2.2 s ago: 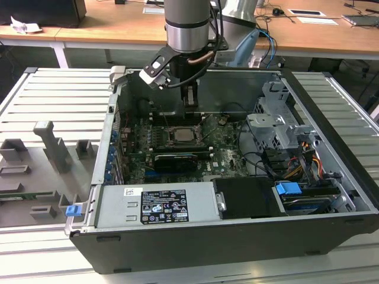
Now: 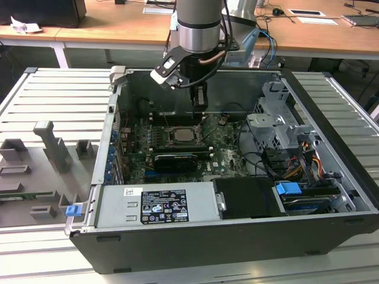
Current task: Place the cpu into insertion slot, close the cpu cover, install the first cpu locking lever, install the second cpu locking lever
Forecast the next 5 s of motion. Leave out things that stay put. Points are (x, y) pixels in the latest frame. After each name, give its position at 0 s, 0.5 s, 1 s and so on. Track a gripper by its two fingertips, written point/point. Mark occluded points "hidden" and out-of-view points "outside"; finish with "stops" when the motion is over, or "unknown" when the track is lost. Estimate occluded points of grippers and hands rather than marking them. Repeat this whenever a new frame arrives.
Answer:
gripper: (198, 120)/(198, 120) (199, 120)/(199, 120) (201, 120)/(201, 120) (202, 120)/(202, 120) (203, 120)/(203, 120) (204, 120)/(204, 120) (205, 120)/(205, 120) (206, 120)/(206, 120) (208, 120)/(208, 120) (210, 120)/(210, 120) (212, 120)/(212, 120)

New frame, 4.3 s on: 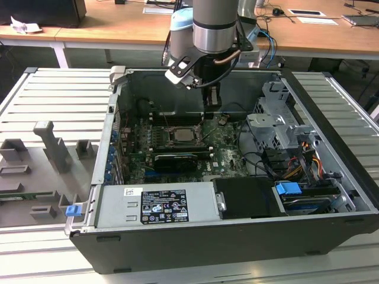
gripper: (209, 120)/(209, 120) (211, 120)/(211, 120) (213, 120)/(213, 120) (215, 119)/(215, 119) (215, 120)/(215, 120) (217, 120)/(217, 120) (219, 120)/(219, 120) (222, 121)/(222, 121) (222, 124)/(222, 124) (220, 125)/(220, 125) (218, 125)/(218, 125)

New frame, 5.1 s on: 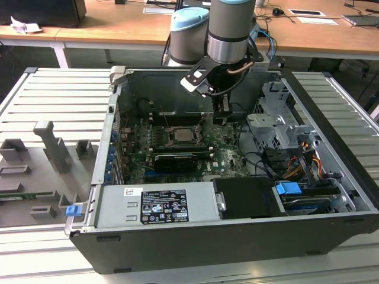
metal CPU socket cover: (204, 127) (203, 126) (202, 126) (202, 126) (200, 125) (199, 125) (192, 129) (185, 135) stops
gripper: (217, 125)/(217, 125) (217, 125)/(217, 125) (215, 125)/(215, 125) (213, 125)/(213, 125) (212, 125)/(212, 125) (208, 125)/(208, 125) (203, 125)/(203, 125) (199, 126)/(199, 126) (193, 129)/(193, 129) (187, 130)/(187, 130) (185, 130)/(185, 130)

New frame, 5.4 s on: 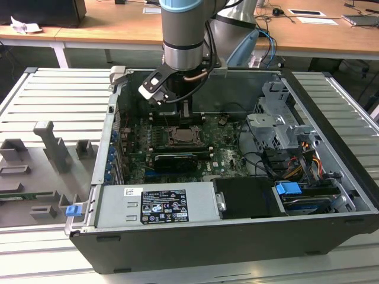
gripper: (184, 130)/(184, 130) (185, 129)/(185, 128) (185, 127)/(185, 127) (185, 120)/(185, 120) stops

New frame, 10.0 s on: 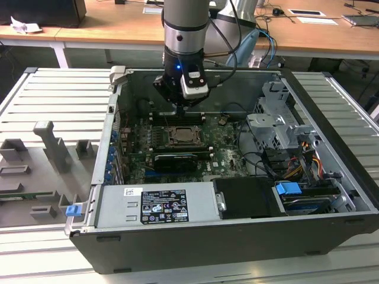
gripper: (181, 118)/(181, 118) (180, 118)/(180, 118) (180, 118)/(180, 118) (180, 118)/(180, 118) (180, 118)/(180, 118) (180, 118)/(180, 118) (180, 118)/(180, 118) (178, 119)/(177, 119) (174, 119)/(174, 119) (168, 119)/(168, 119) (163, 120)/(163, 120)

